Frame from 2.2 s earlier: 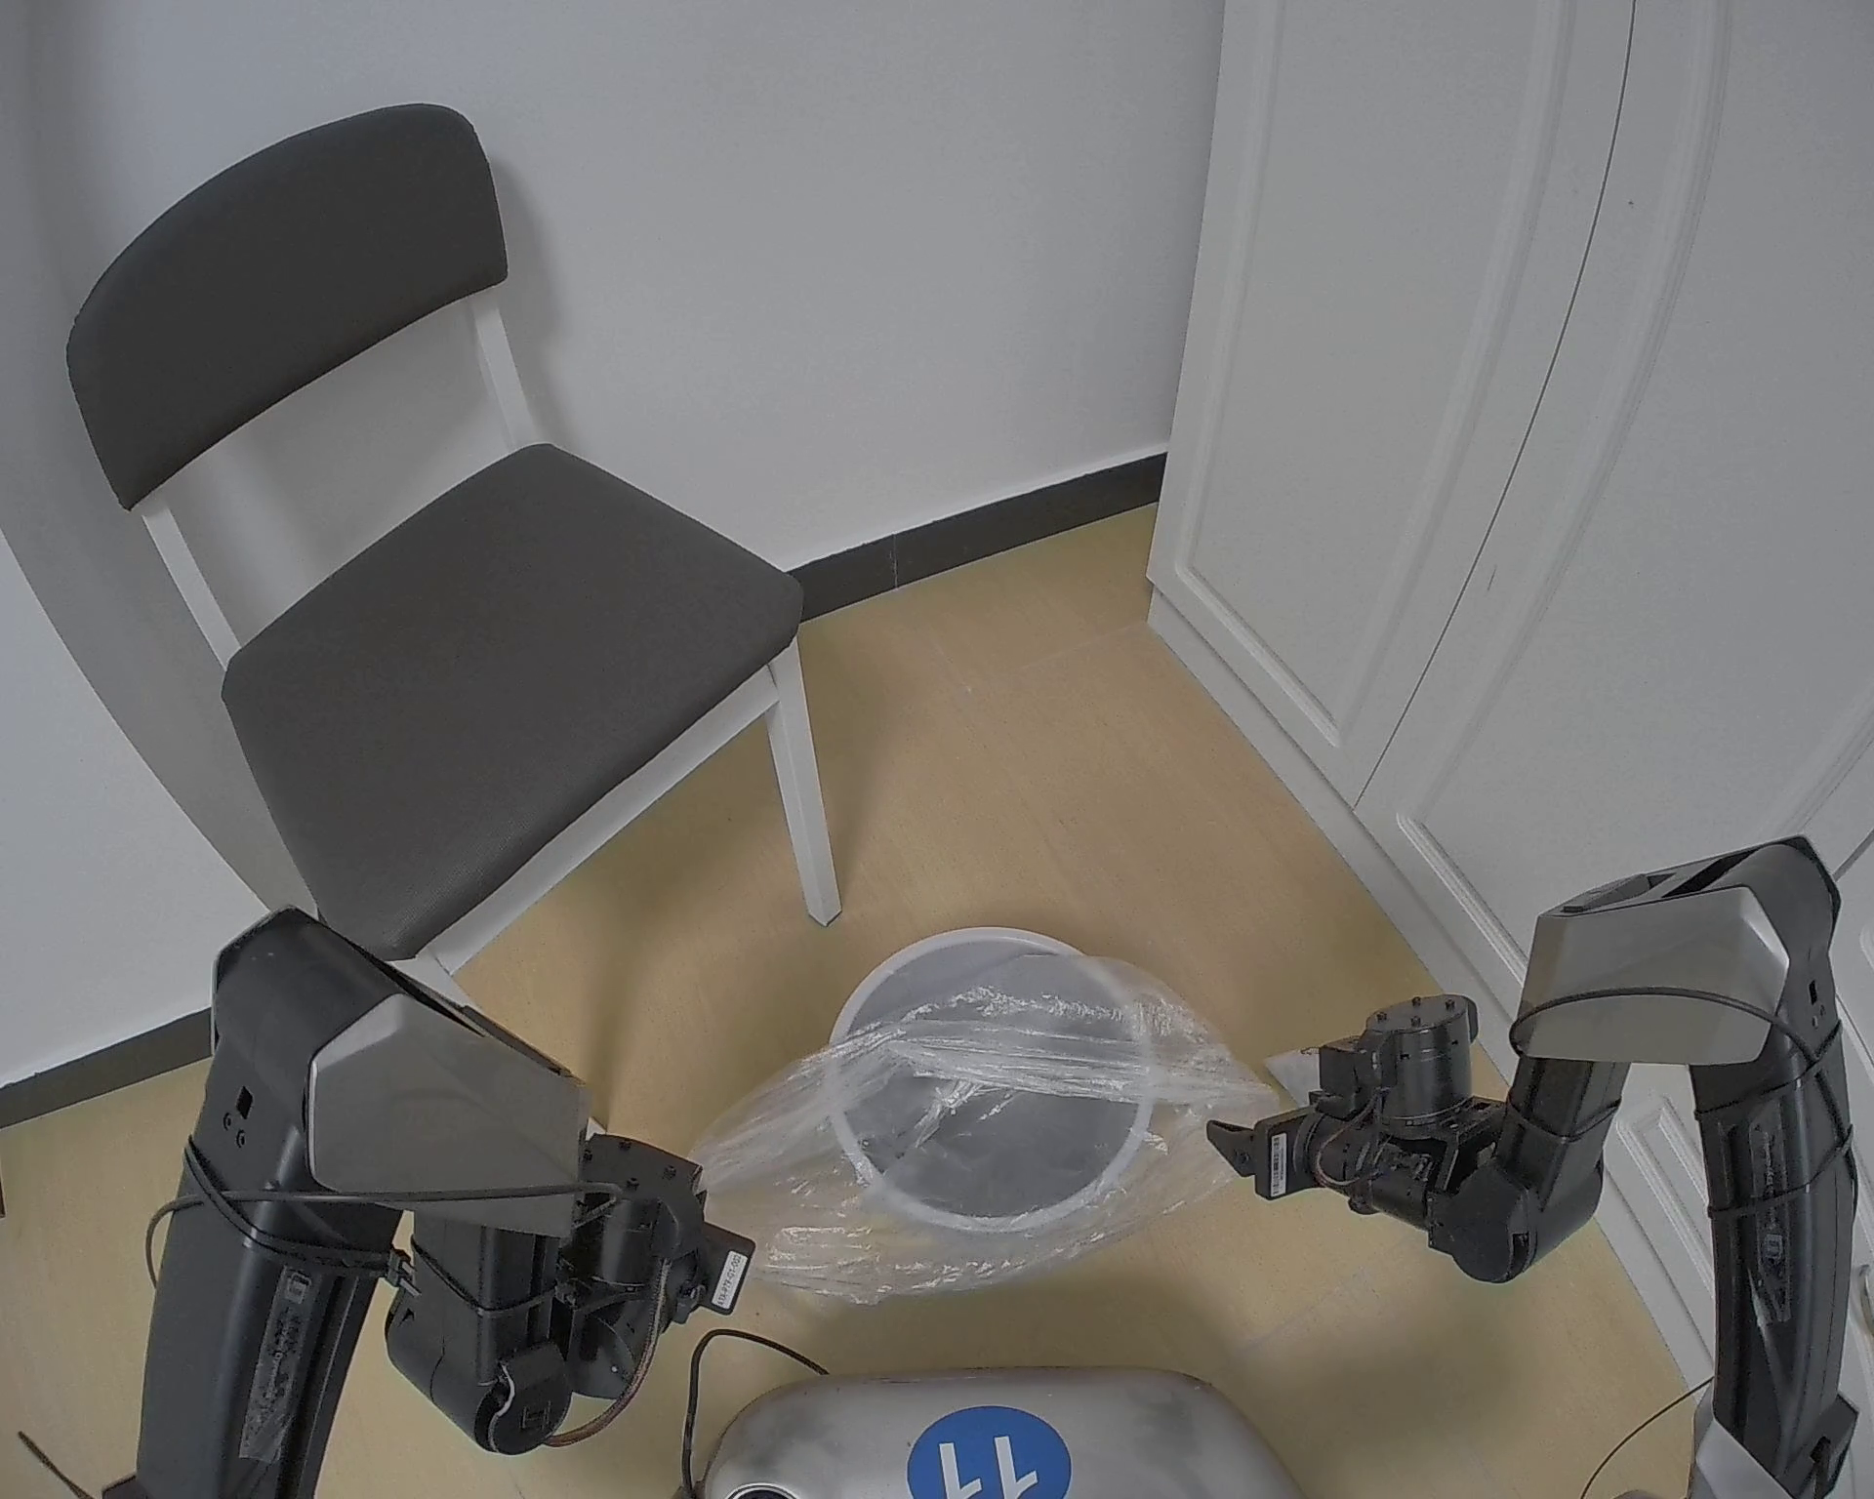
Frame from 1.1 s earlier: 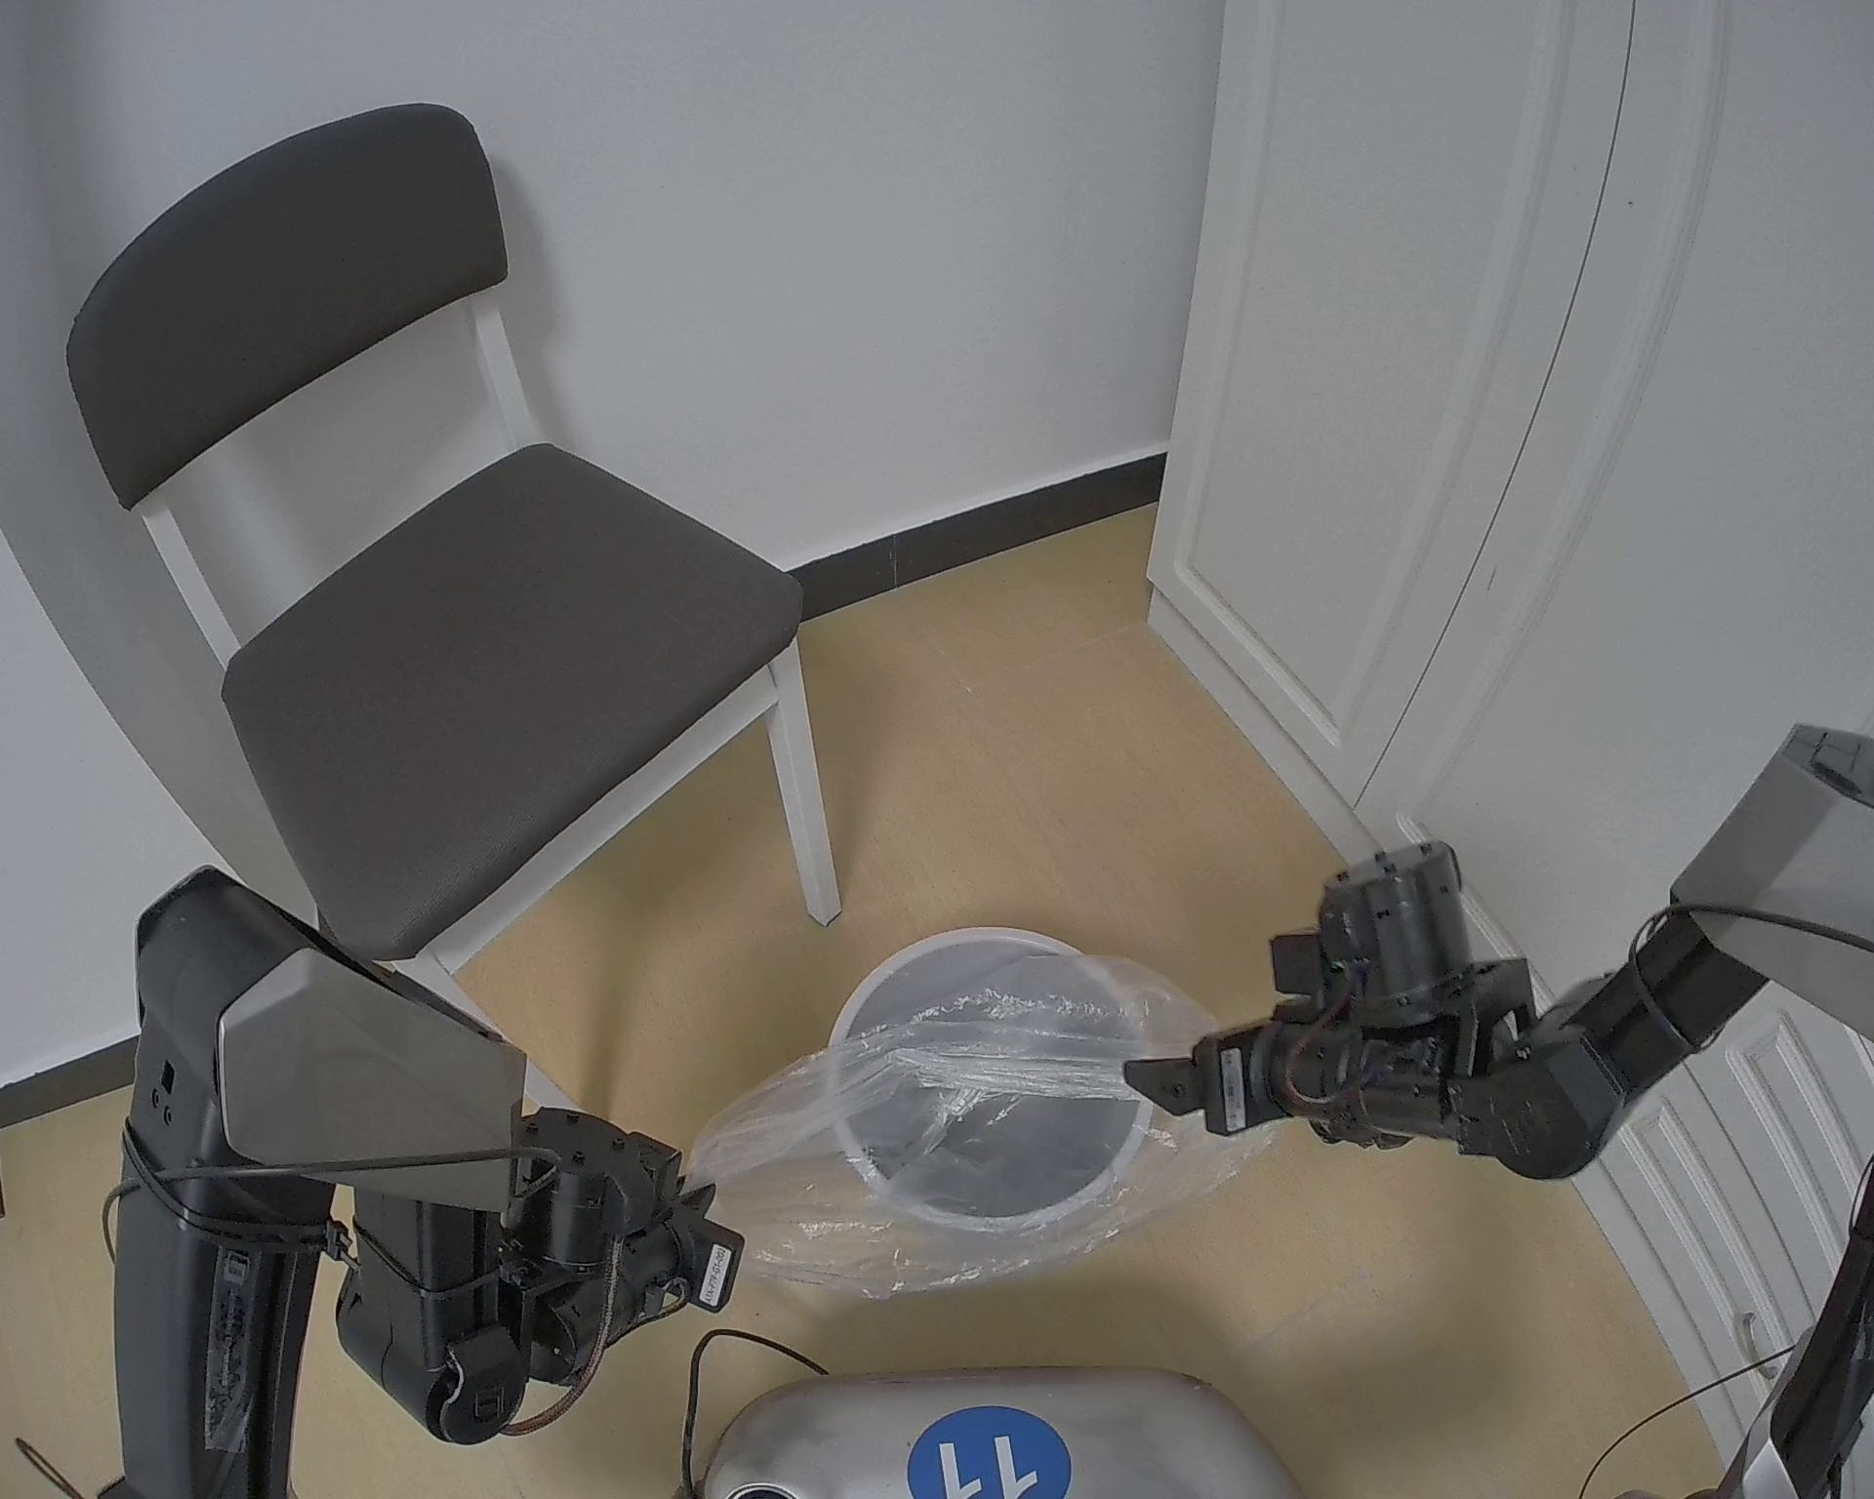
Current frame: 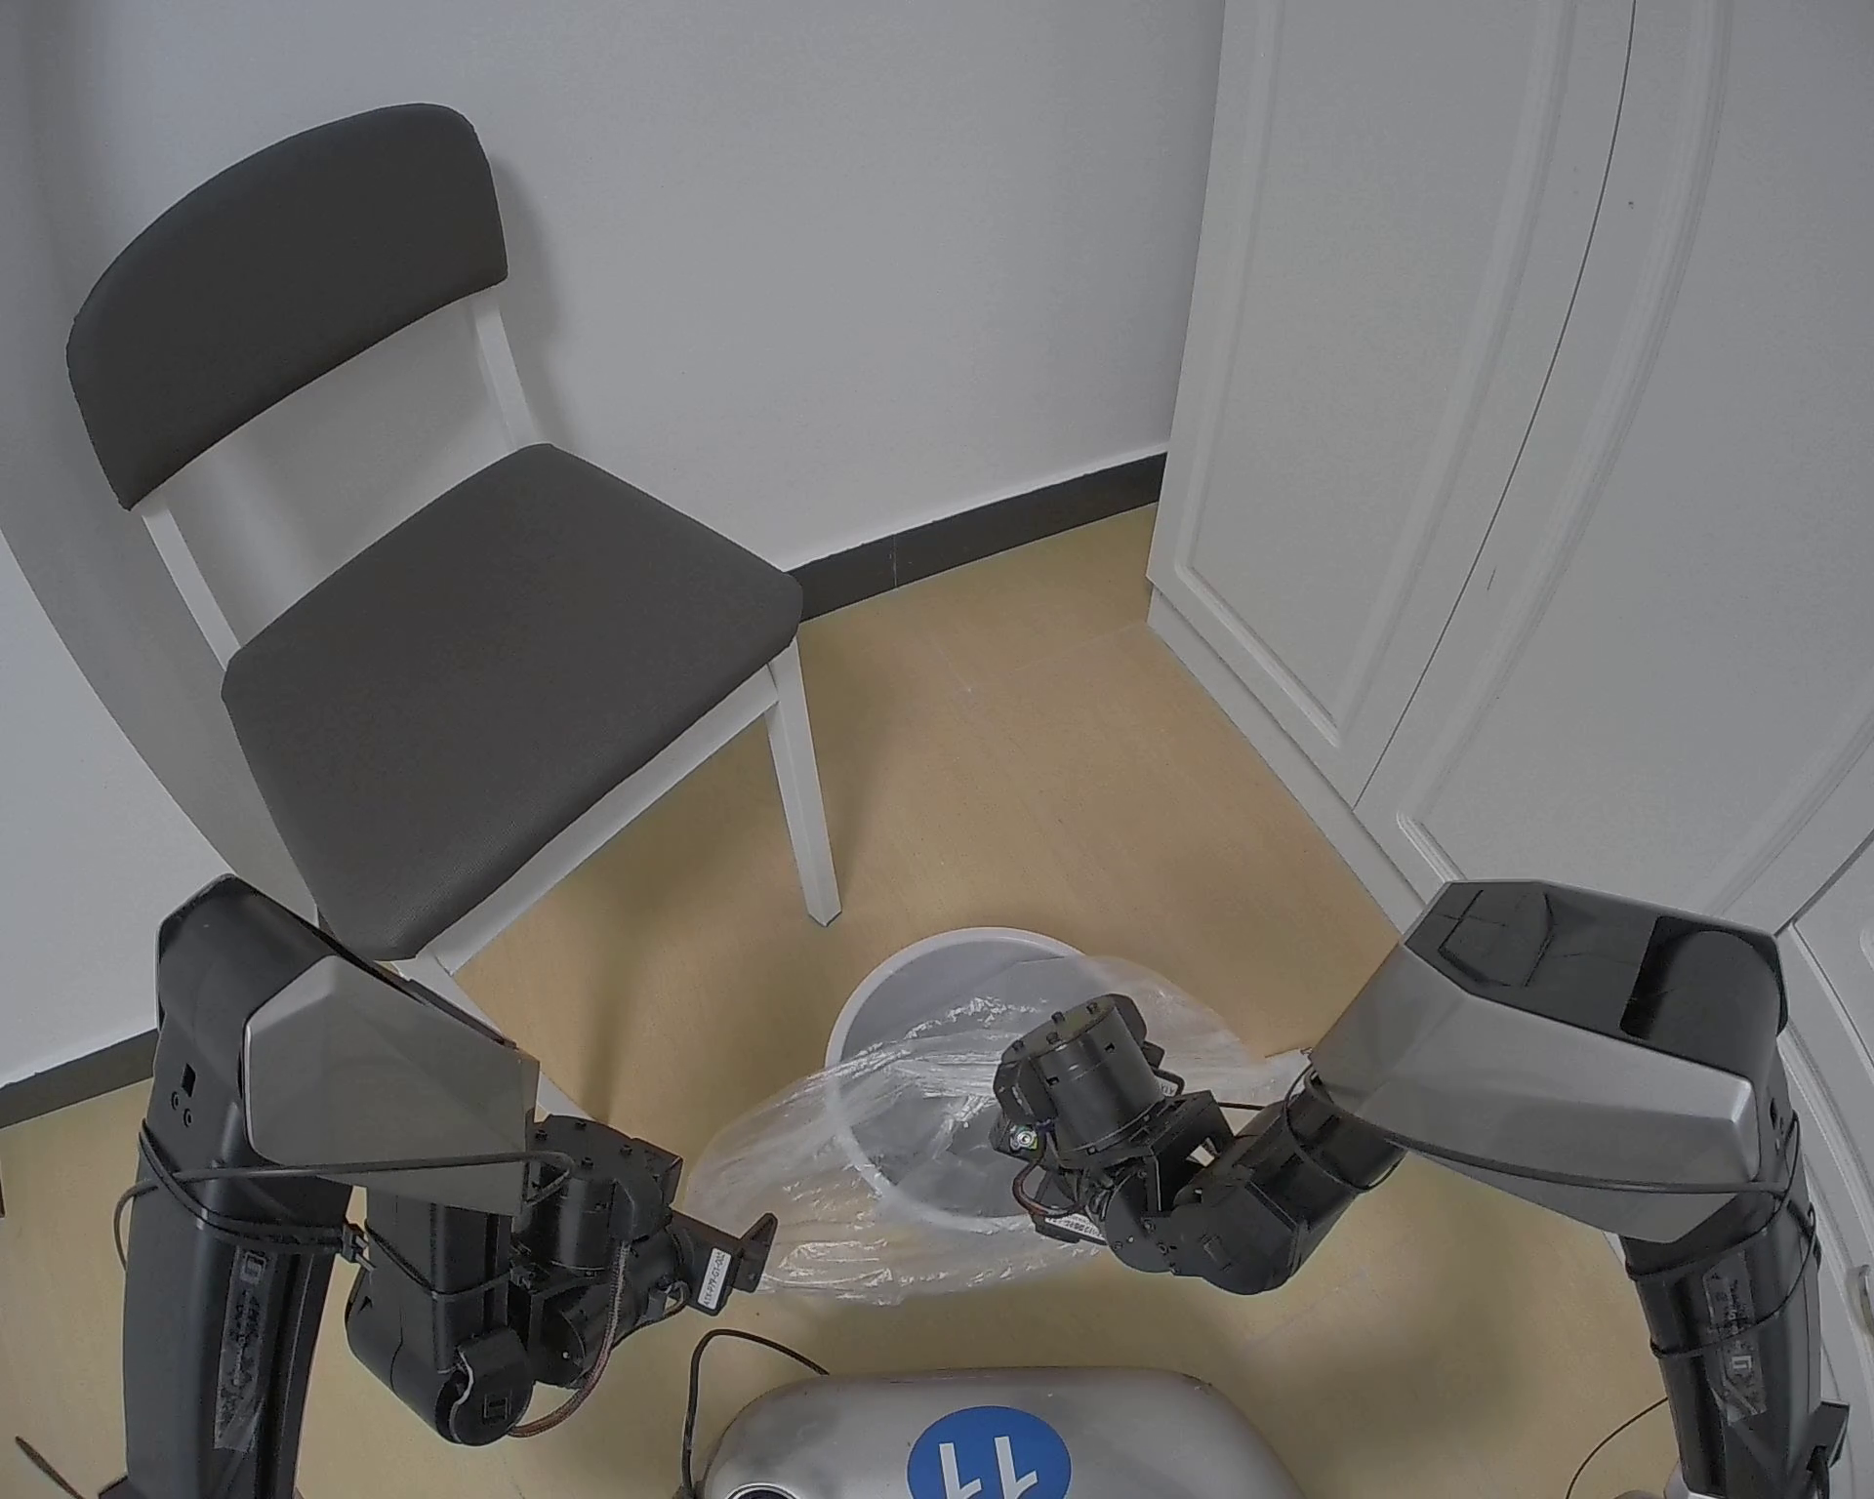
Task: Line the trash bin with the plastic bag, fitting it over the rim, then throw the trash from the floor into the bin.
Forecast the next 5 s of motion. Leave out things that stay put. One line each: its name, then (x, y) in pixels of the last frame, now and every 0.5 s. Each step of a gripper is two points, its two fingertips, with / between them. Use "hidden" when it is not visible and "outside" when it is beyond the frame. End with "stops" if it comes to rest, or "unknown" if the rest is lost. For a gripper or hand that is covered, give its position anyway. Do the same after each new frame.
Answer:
robot's right gripper: (1051, 1179)/(1109, 1051) (1055, 1144)/(1113, 1025) (1043, 1108)/(1099, 1008) (1050, 1034)/(1054, 1028) (989, 1066)/(994, 1062) (988, 1025)/(993, 1022) (1030, 973)/(1036, 970) (1030, 942)/(1036, 940) (987, 975)/(1107, 929) (1032, 990)/(1142, 911) (1029, 1016)/(1116, 914)

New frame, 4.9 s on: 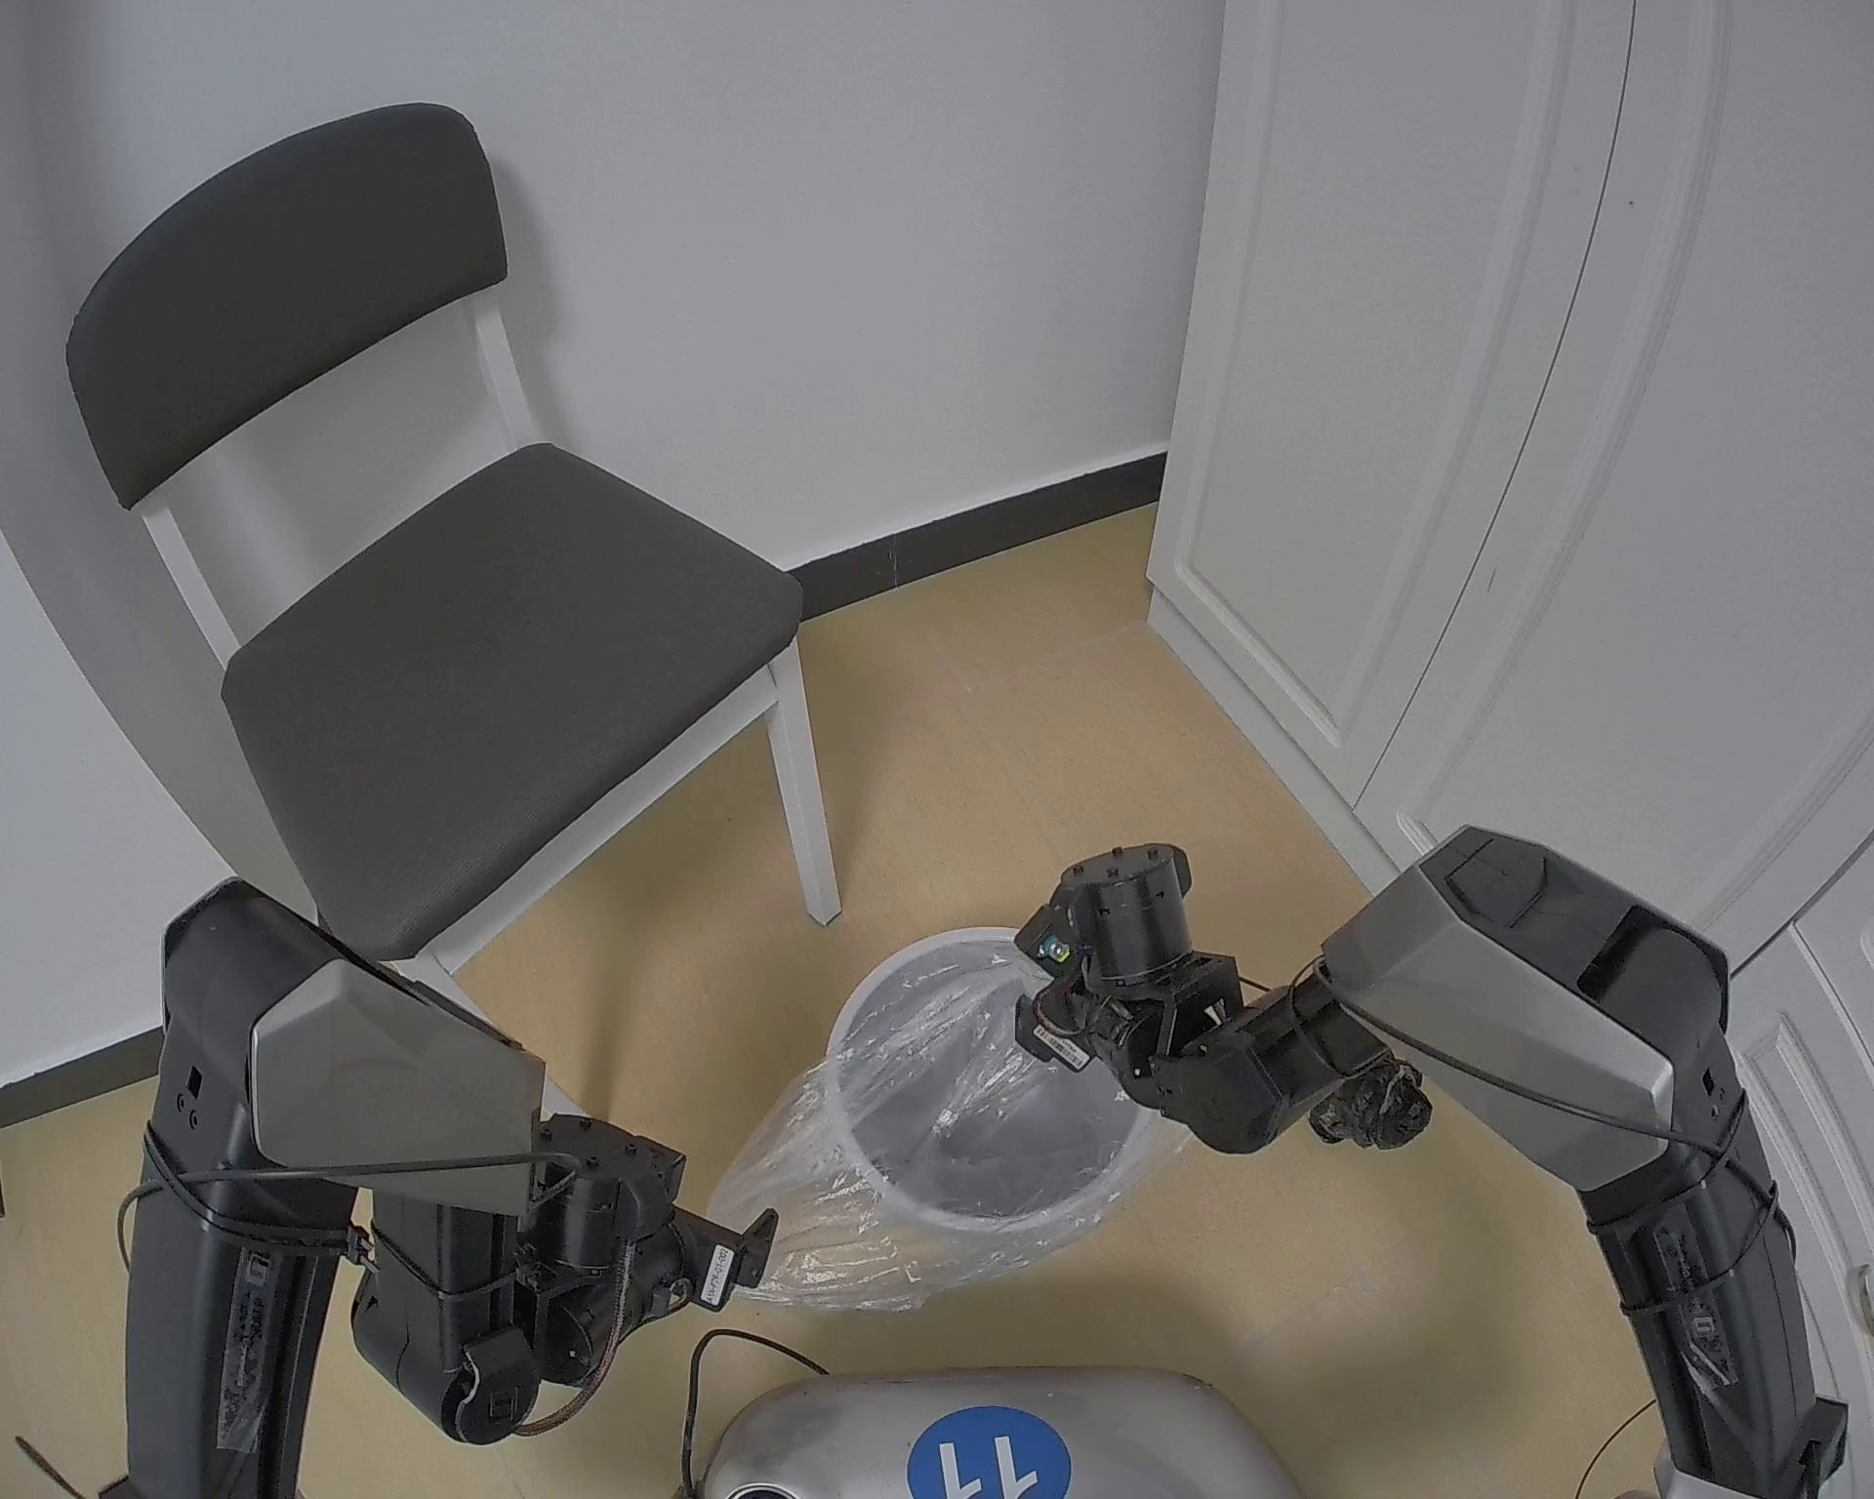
clear plastic bag: (969, 1121) (969, 1120) (969, 1119) (971, 1110) (970, 1086) (969, 1074) (969, 1074) (969, 1074) (968, 1072) (964, 1065) (960, 1057)
robot's left gripper: (631, 1158)/(764, 1217) (631, 1158)/(764, 1216) (632, 1156)/(766, 1215) (621, 1153)/(758, 1211) (619, 1131)/(759, 1187) (613, 1119)/(754, 1174) (671, 1052)/(816, 1103) (748, 1001)/(882, 1063) (756, 976)/(878, 1044) (699, 916)/(819, 974) (706, 889)/(824, 938)
robot's right gripper: (1030, 997)/(1119, 896) (1027, 1039)/(1110, 933) (1054, 1001)/(1140, 902) (1058, 929)/(1151, 834) (1047, 850)/(1148, 760) (1020, 806)/(1137, 746) (1011, 876)/(1135, 831) (1029, 893)/(1163, 881) (1086, 899)/(1213, 897) (1082, 916)/(1210, 912) (1110, 901)/(1233, 901)

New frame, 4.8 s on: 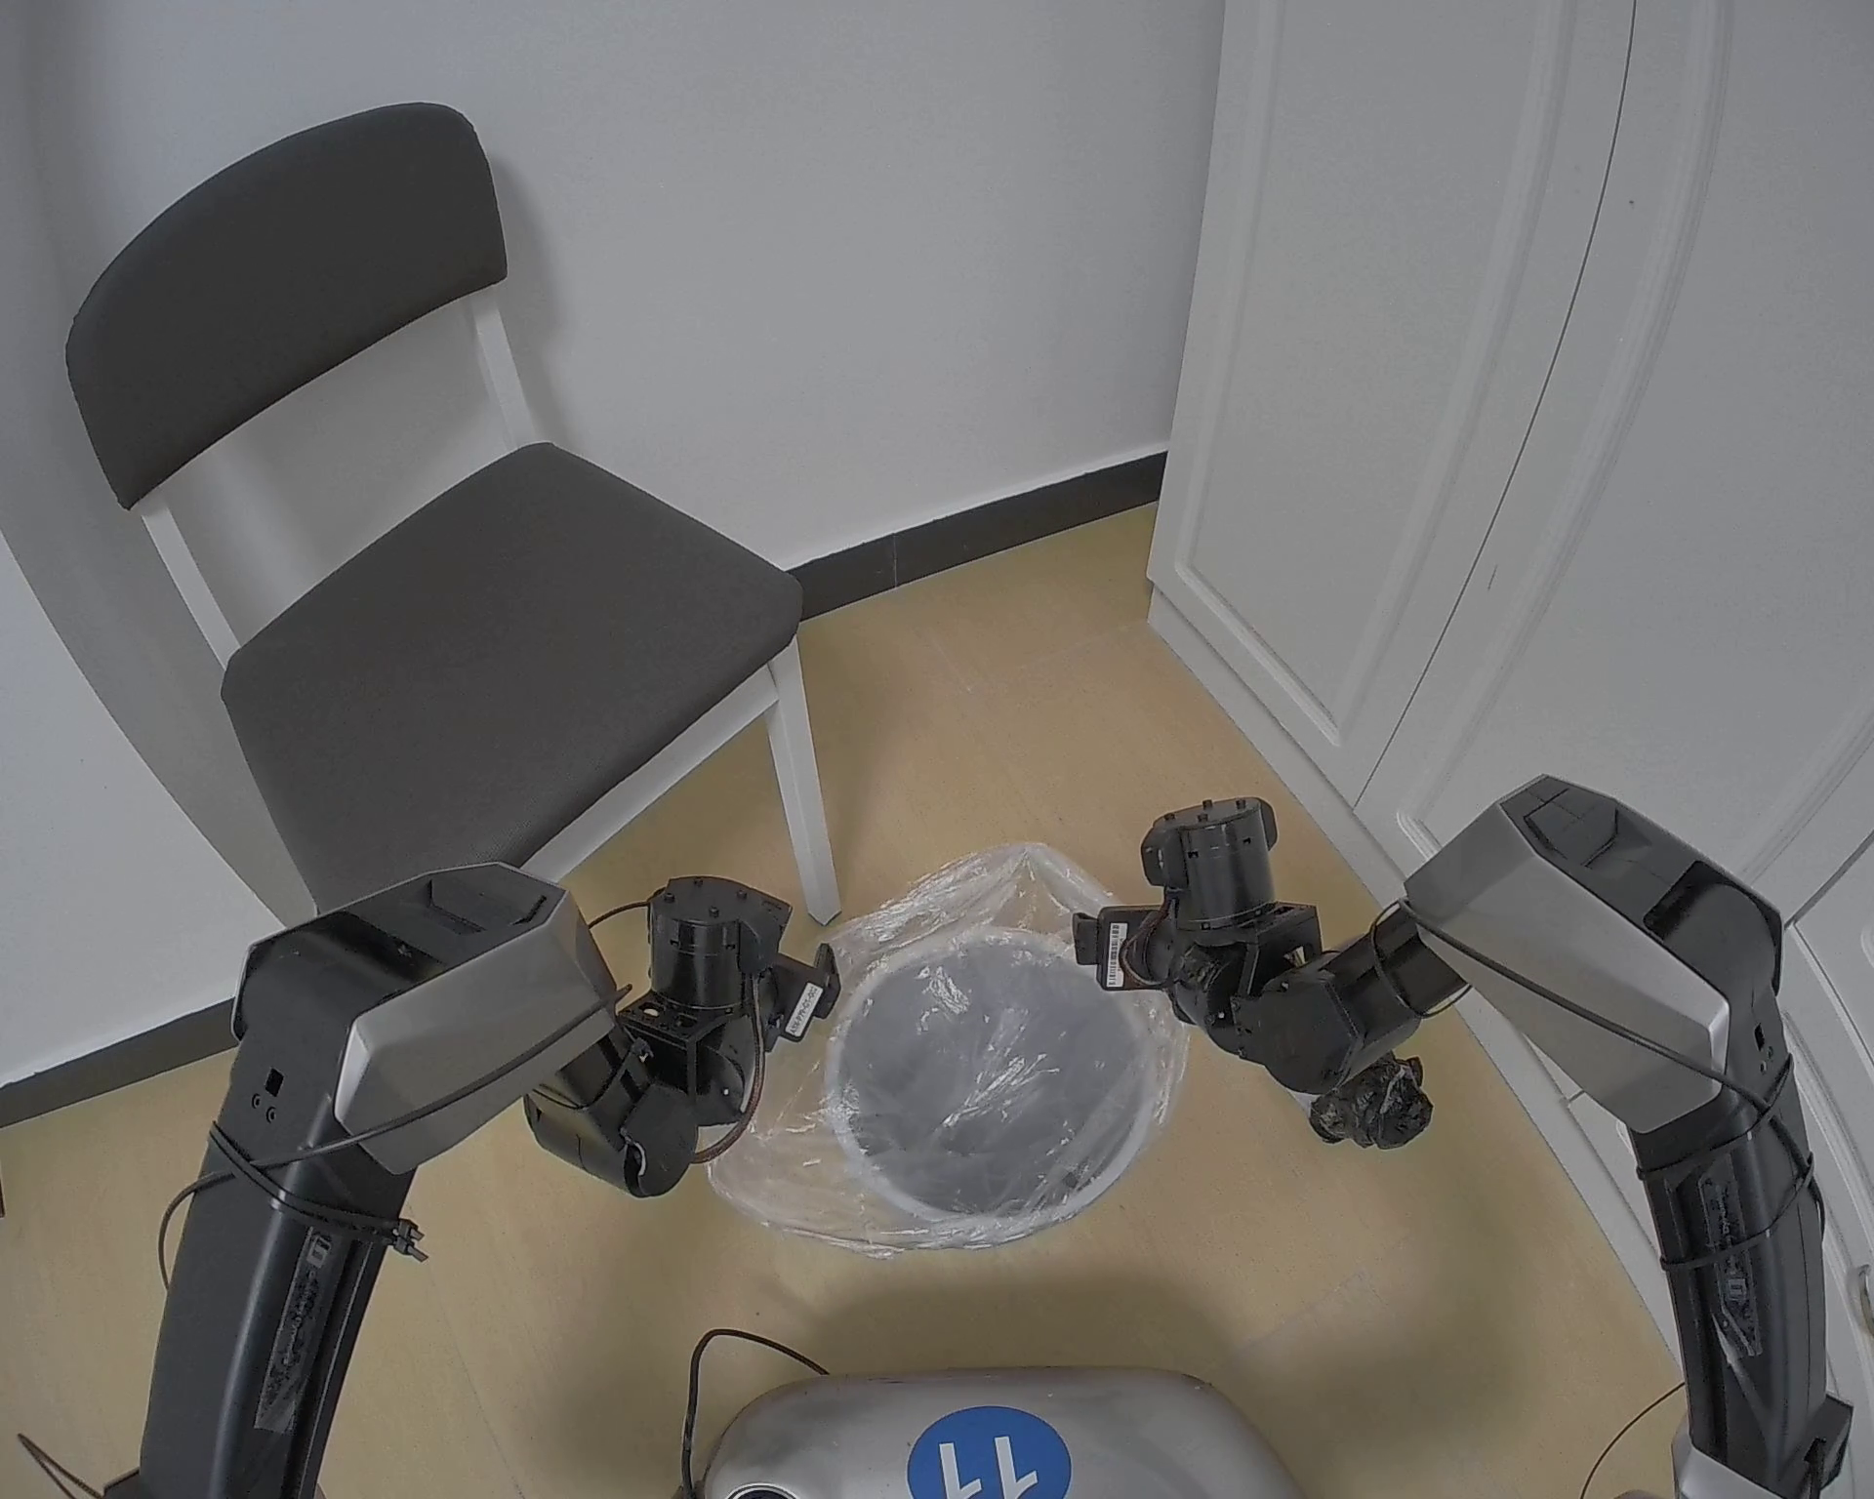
clear plastic bag: (960, 1060) (960, 1054) (966, 1071) (955, 1098) (957, 1081) (956, 1079) (956, 1086) (959, 1087) (953, 1091) stops
robot's left gripper: (699, 897)/(818, 950) (705, 886)/(822, 933) (696, 906)/(810, 950) (689, 937)/(798, 986) (683, 913)/(798, 959) (675, 912)/(794, 959) (678, 913)/(799, 961) (671, 923)/(794, 971) (664, 924)/(788, 972) (644, 904)/(771, 951) (629, 908)/(763, 955)
robot's right gripper: (1086, 918)/(1212, 914) (1119, 903)/(1237, 905) (1127, 929)/(1239, 932) (1123, 964)/(1232, 965) (1140, 933)/(1253, 934) (1156, 949)/(1269, 938) (1107, 951)/(1208, 971) (1190, 961)/(1294, 955) (1150, 981)/(1251, 982) (1117, 1019)/(1218, 1018) (1159, 997)/(1262, 999)

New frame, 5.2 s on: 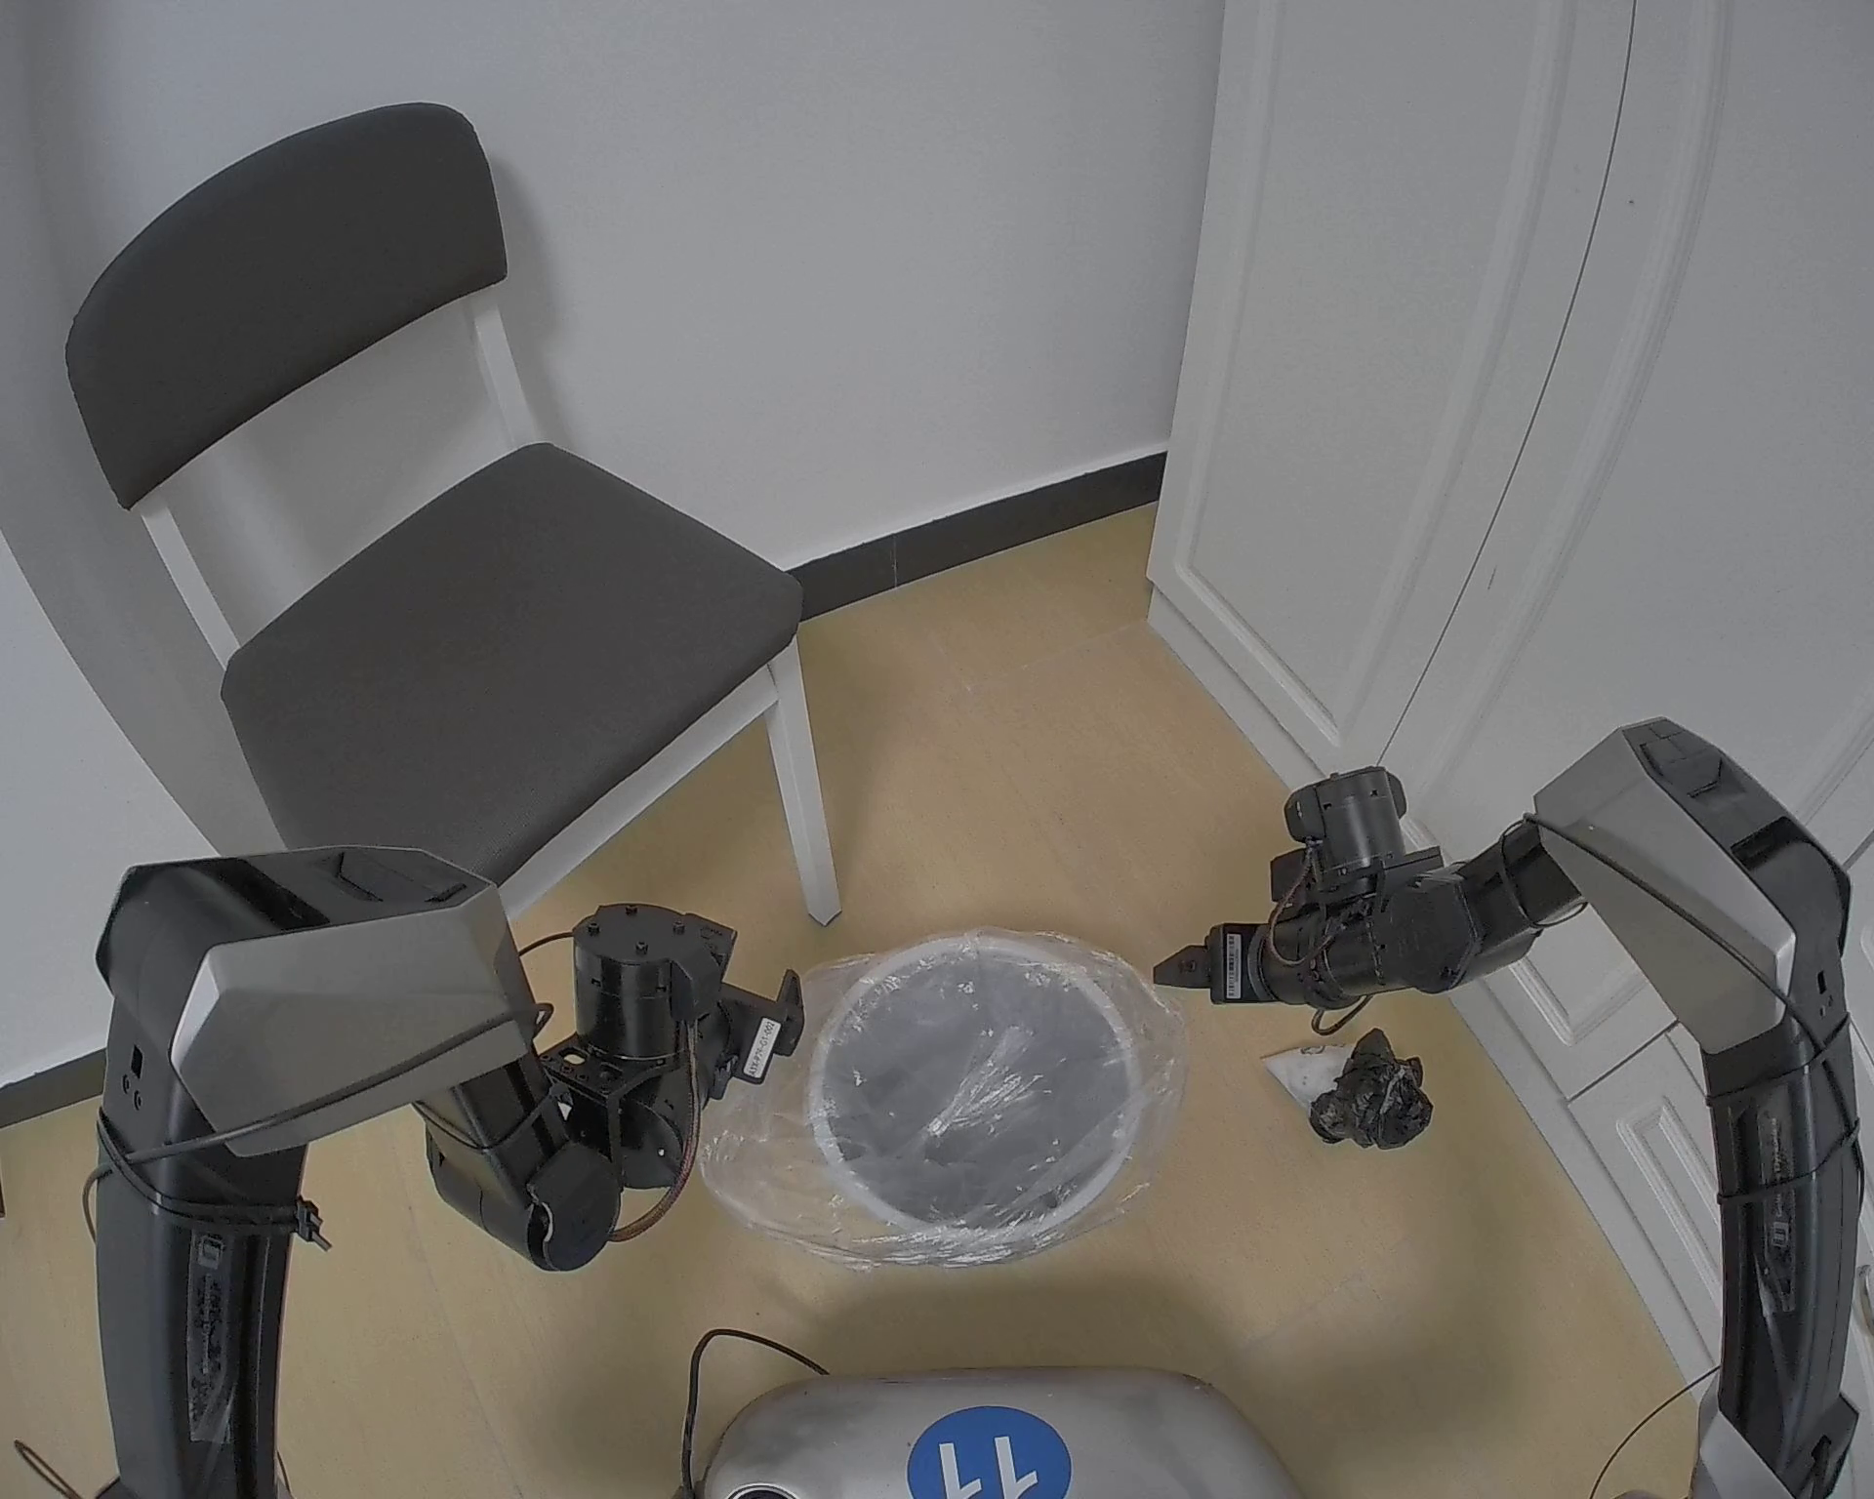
robot's left gripper: (647, 924)/(783, 976) (650, 939)/(788, 992) (648, 952)/(785, 1004) (636, 981)/(773, 1035) (633, 989)/(770, 1042) (630, 996)/(767, 1049) (630, 997)/(768, 1049) (636, 1006)/(774, 1060) (657, 1004)/(796, 1060) (647, 1008)/(790, 1061) (625, 986)/(773, 1035)
robot's right gripper: (1160, 978)/(1267, 979) (1048, 1058)/(1168, 1029) (1062, 1130)/(1177, 1076) (1094, 1179)/(1201, 1108) (1100, 1204)/(1202, 1129) (1107, 1207)/(1210, 1132) (1114, 1151)/(1220, 1083) (1163, 1102)/(1267, 1041) (1143, 1080)/(1245, 1034) (1175, 1086)/(1269, 1032) (1205, 990)/(1307, 958)

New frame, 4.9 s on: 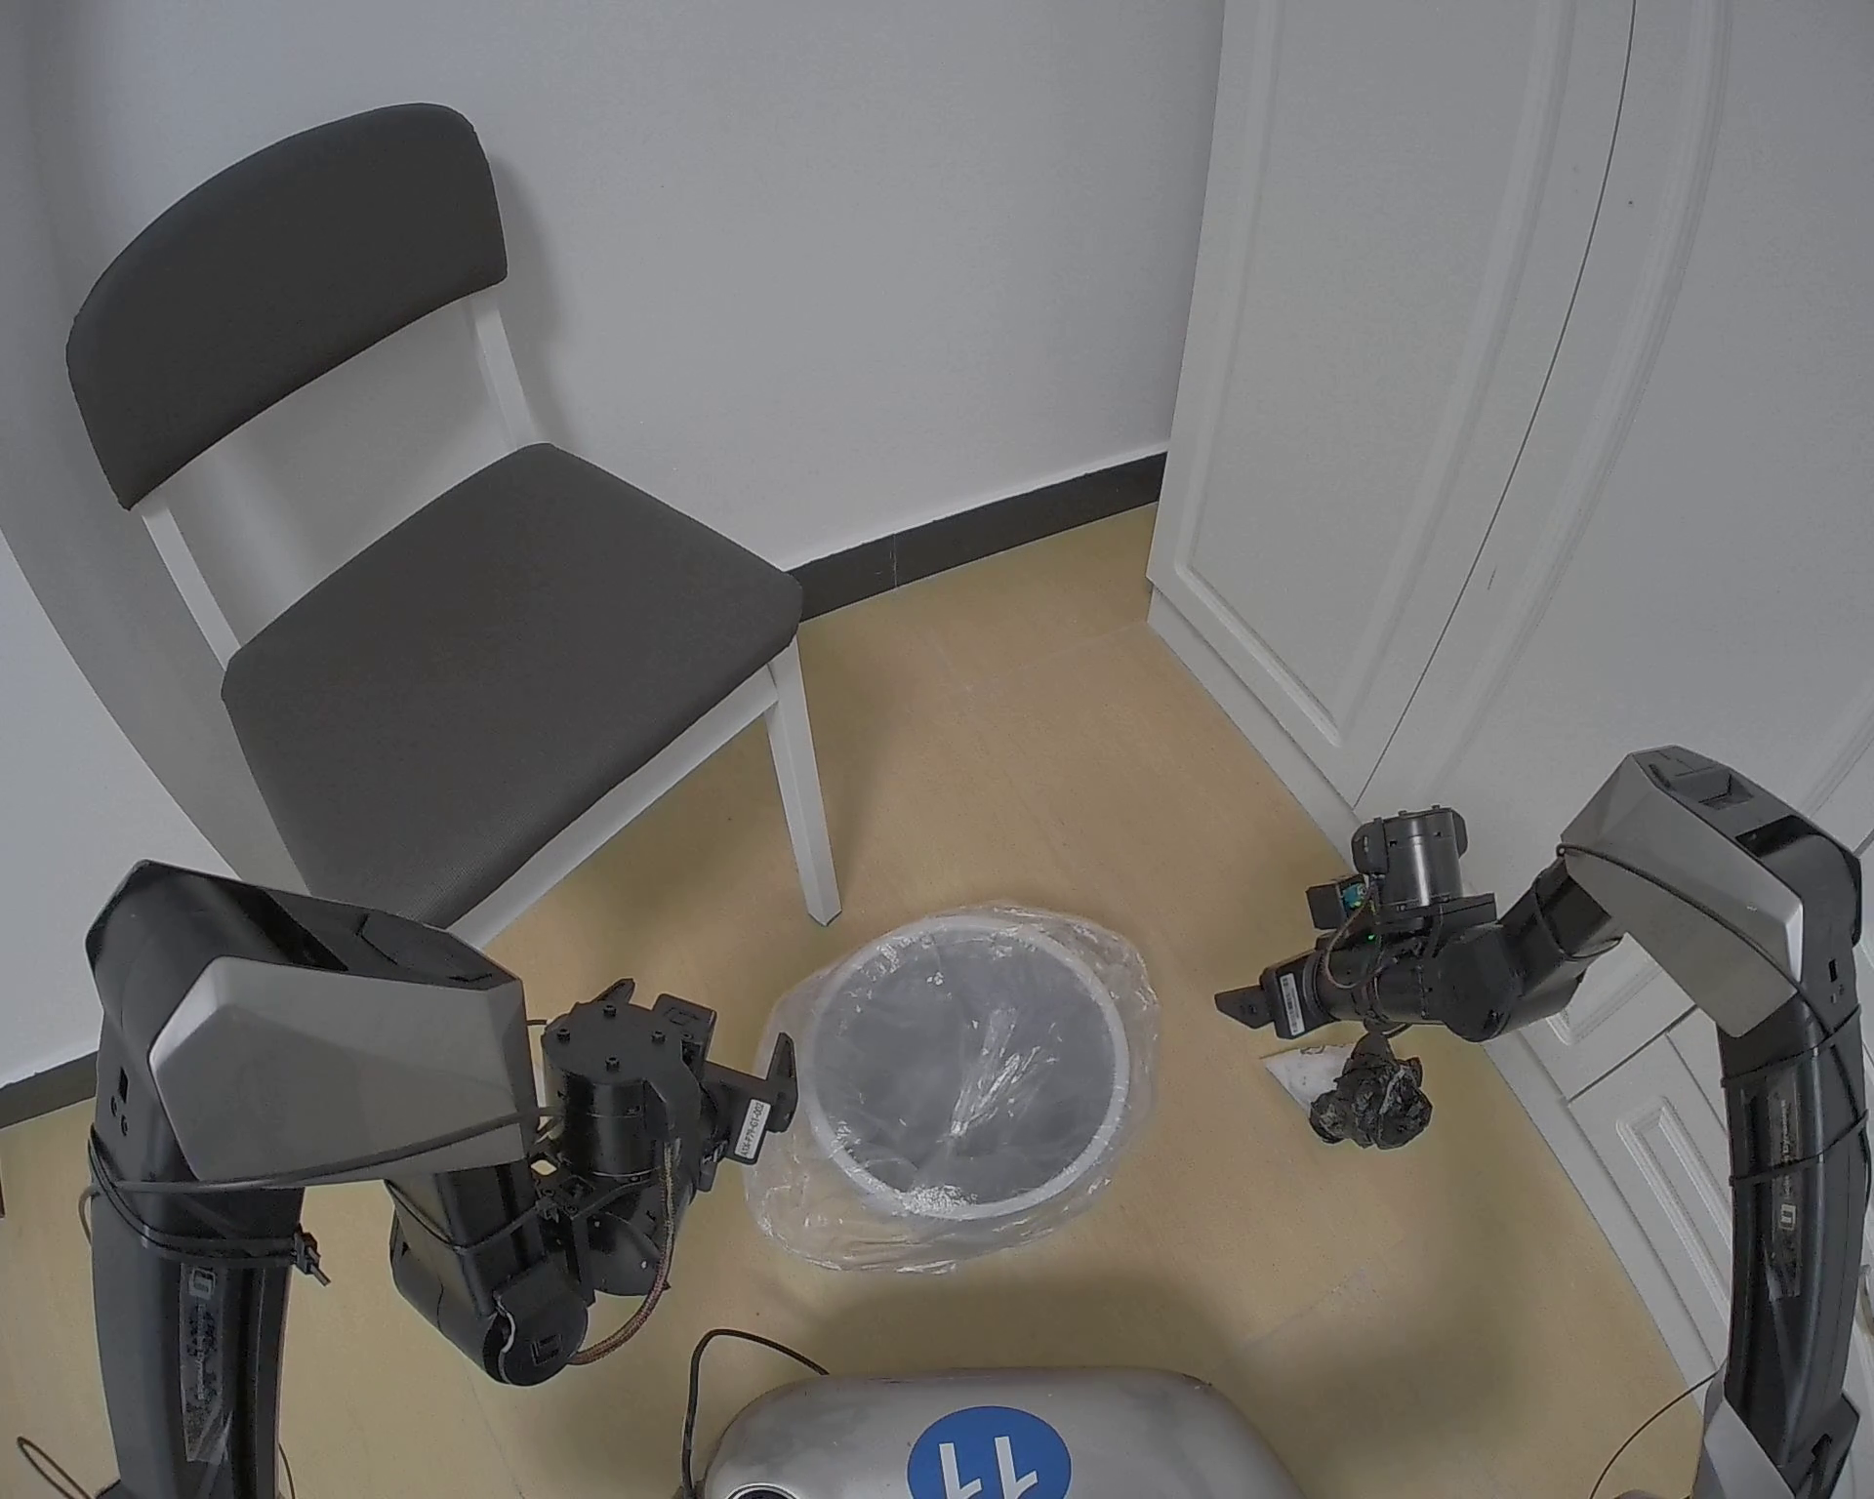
robot's left gripper: (629, 991)/(776, 1041) (611, 963)/(769, 1012) (570, 921)/(746, 965) (549, 928)/(729, 969) (545, 968)/(728, 1018) (467, 985)/(643, 1015) (456, 963)/(632, 997) (460, 969)/(634, 1003) stops
robot's right gripper: (1221, 1003)/(1318, 961) (1151, 985)/(1256, 969) (1106, 1010)/(1212, 1004) (1149, 1028)/(1255, 1027) (1234, 1046)/(1352, 1032) (1302, 1026)/(1413, 1014) (1324, 1050)/(1423, 1053) (1320, 1003)/(1413, 1028) (1308, 1007)/(1401, 1031) (1315, 1034)/(1409, 1056) (1339, 1077)/(1436, 1091)

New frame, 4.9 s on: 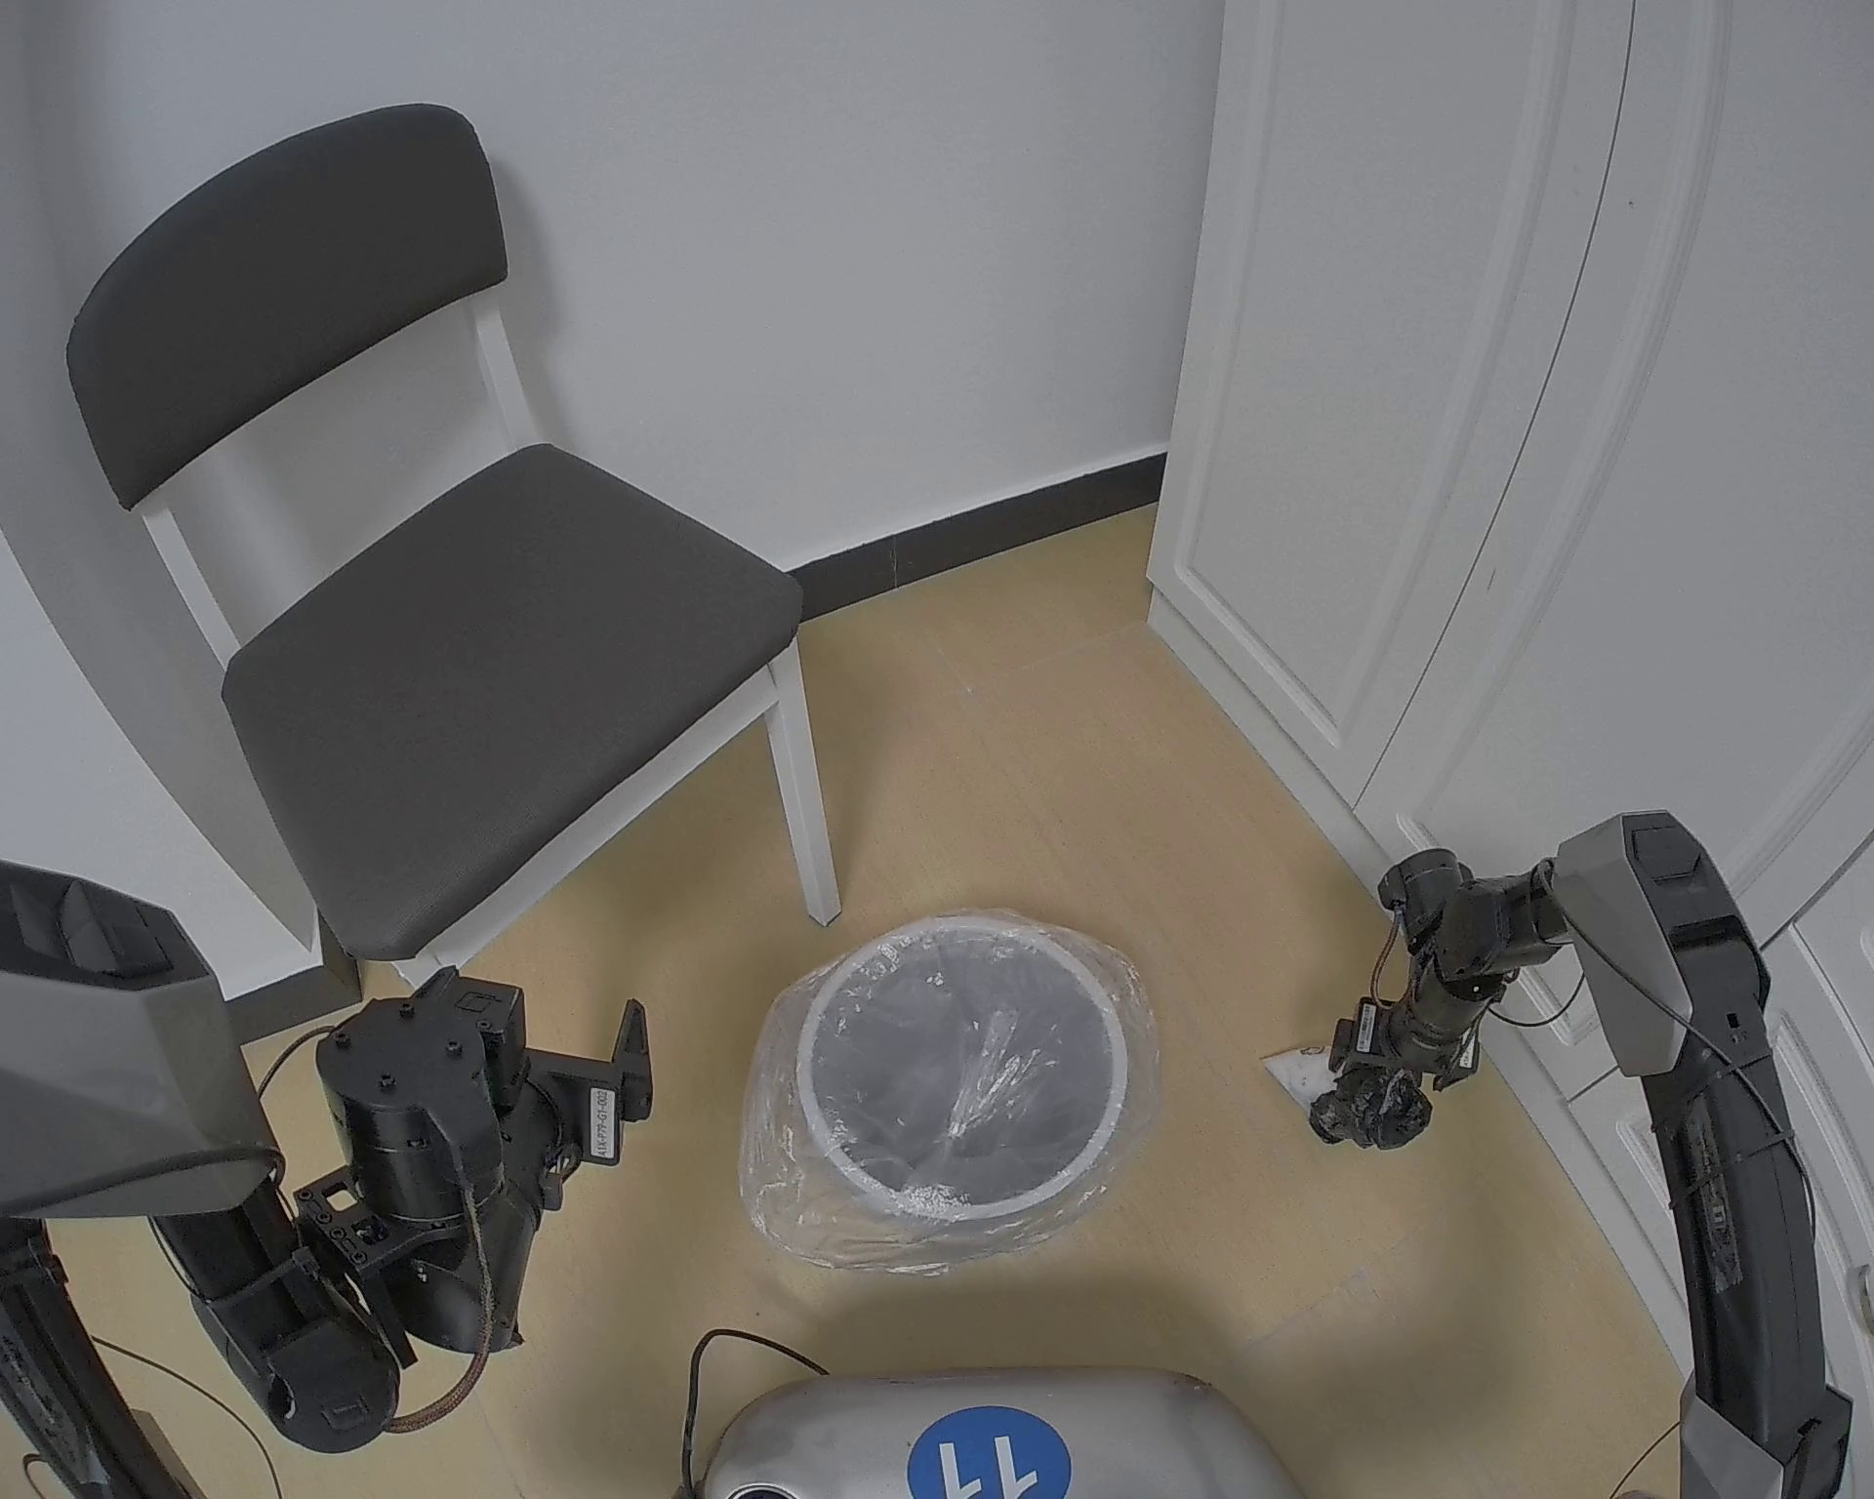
crumpled black and white trash: (1356, 1089) (1356, 1089) (1356, 1092) (1353, 1051) (1359, 923) (1280, 831) (1085, 873) (998, 1018) (988, 1099) (997, 1123) (1007, 1115)
robot's left gripper: (454, 980)/(627, 1010) (451, 973)/(624, 1002) (432, 955)/(609, 980) (402, 989)/(577, 1004) (387, 1014)/(561, 1025) (365, 972)/(546, 986) (348, 944)/(532, 956) (347, 940)/(532, 954) (346, 943)/(532, 960) stops
robot's right gripper: (1338, 1067)/(1434, 1083) (1338, 1078)/(1433, 1088) (1362, 1089)/(1409, 1092) (1382, 1055)/(1389, 1056) (1395, 950)/(1401, 952) (1335, 829)/(1343, 831) (1131, 860)/(1140, 860) (1041, 1028)/(1050, 1027) (1044, 1098)/(1052, 1097) (1036, 1132)/(1044, 1130) (1081, 1094)/(1089, 1092)

